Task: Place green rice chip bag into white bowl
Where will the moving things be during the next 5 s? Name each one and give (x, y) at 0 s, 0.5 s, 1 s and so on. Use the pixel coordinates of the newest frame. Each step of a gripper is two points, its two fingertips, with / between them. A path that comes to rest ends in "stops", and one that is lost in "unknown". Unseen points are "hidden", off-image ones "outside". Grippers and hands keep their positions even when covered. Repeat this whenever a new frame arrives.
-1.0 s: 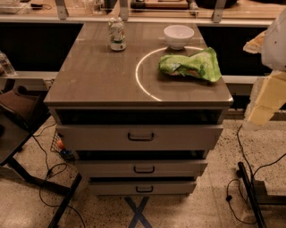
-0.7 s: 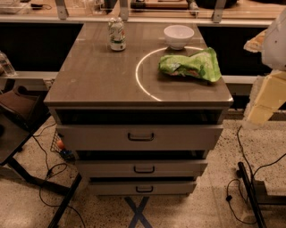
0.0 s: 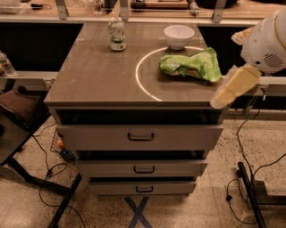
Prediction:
green rice chip bag: (191, 65) (191, 65) (191, 65) (191, 65) (191, 65) (191, 65) (189, 62) (189, 63) (189, 62) (201, 51) (216, 34)
robot gripper: (214, 105)/(232, 38) (201, 89)/(227, 27) (194, 83)/(221, 22) (190, 80)/(213, 20) (186, 78)/(206, 19) (189, 73)/(196, 35) (190, 65)/(191, 50) (189, 64)/(190, 53) (189, 63)/(189, 53) (200, 49)/(200, 40) (214, 28)/(214, 20)

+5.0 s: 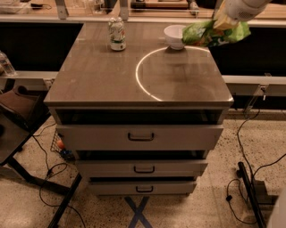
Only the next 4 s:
green rice chip bag: (216, 34) (216, 19) (209, 11) (203, 9) (197, 7) (191, 11) (186, 15) (184, 18) (181, 24)
robot gripper: (214, 28)/(214, 20) (215, 13)/(214, 6) (208, 5)/(208, 0) (201, 4)/(201, 0) (194, 4)/(195, 0) (188, 8)/(189, 2) (184, 11)/(185, 5) (182, 14)/(183, 8) (179, 23)/(183, 10)

